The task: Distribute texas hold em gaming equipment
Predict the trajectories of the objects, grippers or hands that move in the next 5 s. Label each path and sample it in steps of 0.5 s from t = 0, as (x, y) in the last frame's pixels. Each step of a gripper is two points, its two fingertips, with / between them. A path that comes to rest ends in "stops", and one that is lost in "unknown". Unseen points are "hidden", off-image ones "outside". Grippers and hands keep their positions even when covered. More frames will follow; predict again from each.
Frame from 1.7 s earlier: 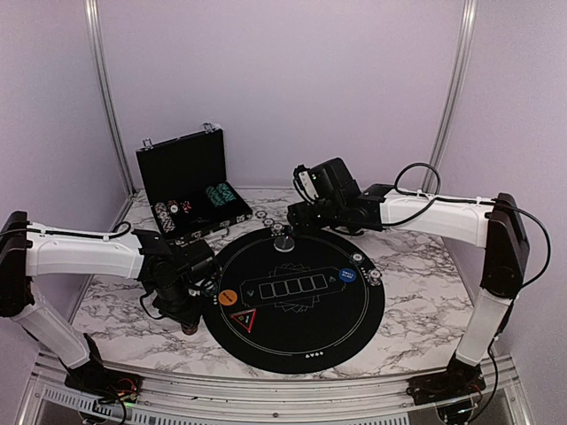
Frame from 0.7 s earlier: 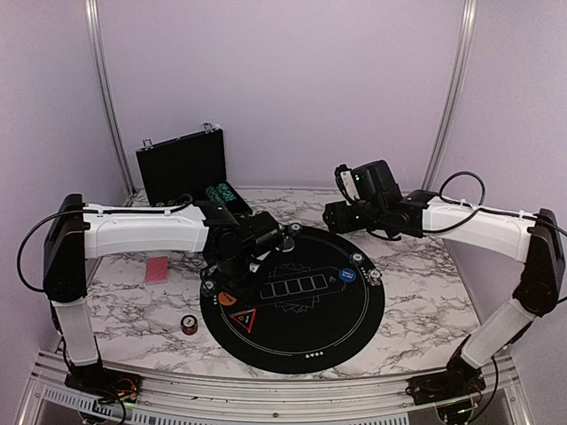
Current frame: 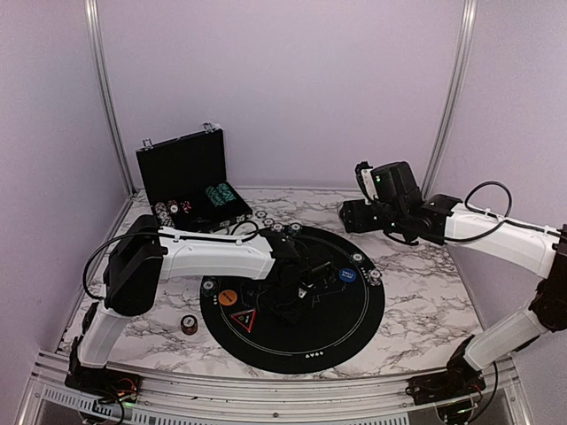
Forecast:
left gripper: (283, 319)/(296, 321) (279, 309)/(295, 314) (255, 282)/(265, 290) (205, 239)/(201, 250) (177, 226)/(171, 238) stops
right gripper: (346, 231)/(341, 216) (348, 237)/(343, 222) (336, 252)/(330, 238) (306, 286)/(298, 272) (293, 314)/(280, 302) (292, 322)/(279, 313) (291, 323)/(280, 316) (295, 322)/(285, 315) (305, 320)/(295, 313) (338, 307)/(329, 301) (364, 298)/(355, 293)

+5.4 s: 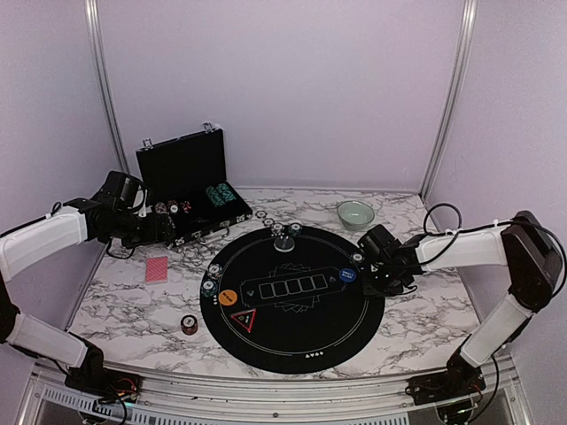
left gripper: (175, 228)/(168, 241) (175, 228)/(168, 241) (175, 228)/(168, 241) (175, 229)/(169, 242) (183, 256)/(179, 270) (194, 291)/(192, 307) (189, 304)/(195, 318) (183, 317)/(197, 328) (182, 323)/(197, 331) stops
right gripper: (375, 297)/(366, 291) (377, 297)/(368, 291) (380, 299)/(370, 291) (376, 289)/(367, 280) (360, 277)/(352, 266) (342, 266)/(335, 253) (337, 265)/(330, 251) (332, 263)/(326, 249) stops

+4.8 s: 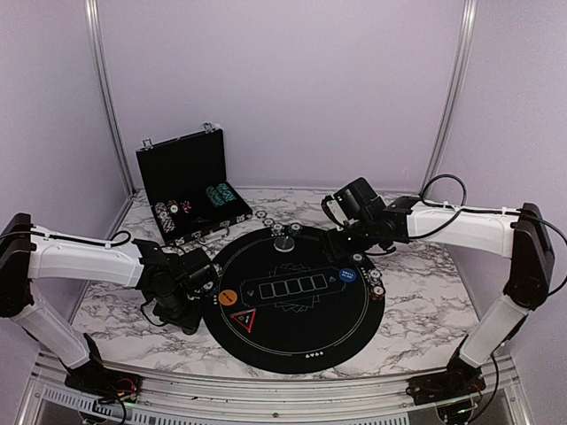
left gripper: (183, 324)/(195, 330) (183, 324)/(195, 330) (183, 321)/(195, 327) (188, 312)/(200, 318) (194, 308)/(206, 313) (199, 308)/(210, 313) (202, 308)/(215, 313) (197, 311)/(211, 317) (190, 315)/(205, 323) (184, 318)/(200, 328) (183, 325)/(198, 333)

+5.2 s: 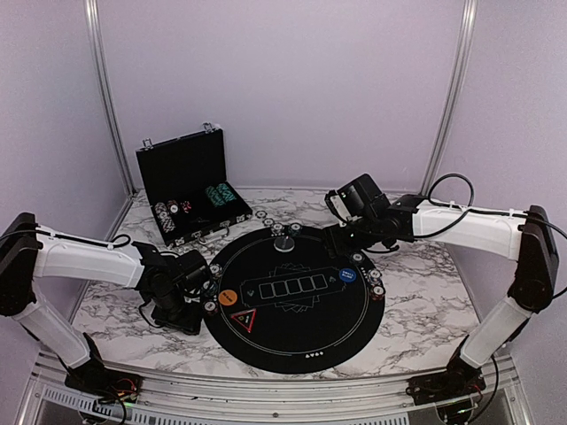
left gripper: (183, 327)/(197, 335) (183, 328)/(195, 334) (184, 327)/(196, 334) (193, 320)/(205, 326) (211, 304)/(223, 309) (229, 288)/(241, 292) (243, 272)/(255, 275) (255, 255)/(267, 257) (256, 248)/(268, 250) (255, 247)/(269, 249) (234, 242)/(244, 247)
right gripper: (331, 257)/(325, 243) (331, 257)/(325, 243) (331, 257)/(325, 243) (332, 258)/(326, 244) (335, 261)/(329, 247) (338, 264)/(332, 250) (339, 265)/(333, 251) (340, 266)/(334, 251) (340, 265)/(333, 251) (339, 265)/(332, 251) (317, 262)/(311, 248)

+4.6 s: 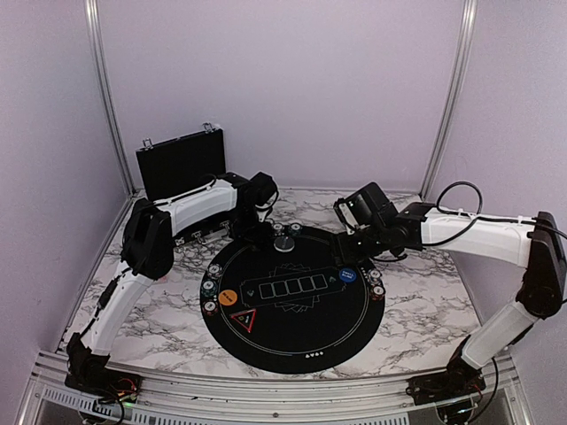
left gripper: (254, 247)/(269, 249) (227, 241)/(235, 246) (200, 234)/(201, 244) (172, 228)/(166, 241) stops
right gripper: (338, 265)/(332, 251) (309, 262)/(303, 248) (280, 258)/(274, 245) (251, 255)/(244, 242) (253, 256)/(246, 244) (256, 255)/(249, 245) (256, 254)/(251, 245) (257, 248)/(252, 239) (260, 244)/(255, 235) stops

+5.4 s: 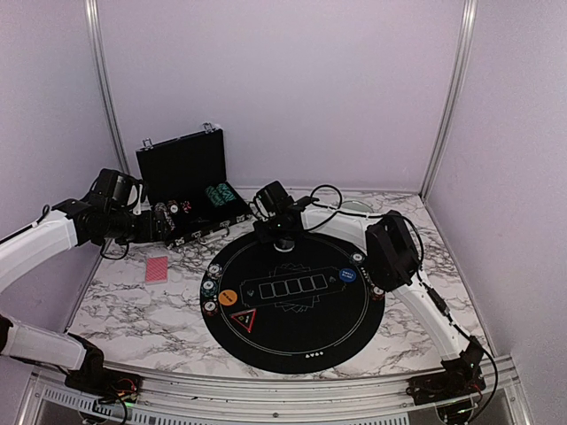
left gripper: (170, 228)/(164, 241) (173, 226)/(166, 240) (174, 226)/(167, 239) (174, 226)/(167, 239) (174, 228)/(168, 242) (171, 231)/(165, 245) (167, 236)/(163, 250) (160, 248)/(161, 263) (136, 266)/(170, 266) (137, 269)/(168, 269) (140, 272)/(166, 273)
right gripper: (262, 243)/(257, 234) (263, 243)/(257, 233) (263, 243)/(257, 233) (261, 238)/(255, 227) (255, 234)/(250, 221) (269, 241)/(263, 228) (283, 247)/(277, 234) (297, 242)/(291, 229) stops

